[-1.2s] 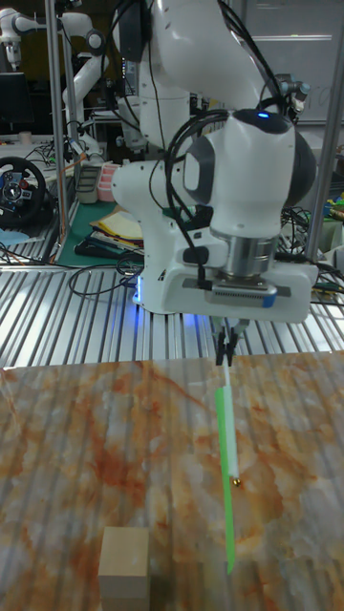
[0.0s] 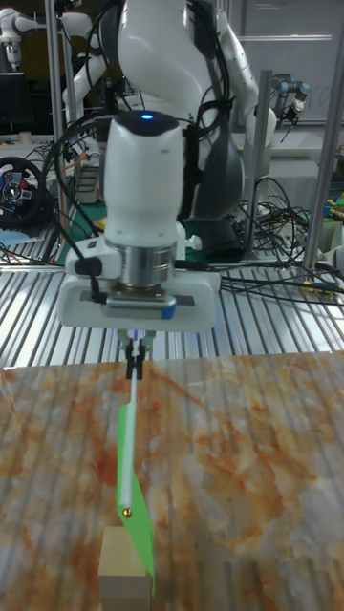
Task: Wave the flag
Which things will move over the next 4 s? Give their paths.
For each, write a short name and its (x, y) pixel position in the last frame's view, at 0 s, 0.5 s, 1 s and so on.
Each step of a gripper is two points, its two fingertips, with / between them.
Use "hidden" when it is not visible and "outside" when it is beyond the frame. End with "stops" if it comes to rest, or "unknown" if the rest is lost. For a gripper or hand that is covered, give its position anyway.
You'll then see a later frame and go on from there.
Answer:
green flag on white stick: (133, 491) (137, 493) (157, 477) (188, 475) (221, 479) (227, 488) (207, 506) (187, 524) (179, 532)
robot gripper: (129, 379)/(139, 379) (138, 381)/(149, 382) (165, 379)/(175, 380) (192, 380)/(203, 381) (219, 382)/(230, 384) (222, 388)/(233, 390) (203, 401)/(215, 403) (185, 414)/(196, 415) (177, 419)/(189, 420)

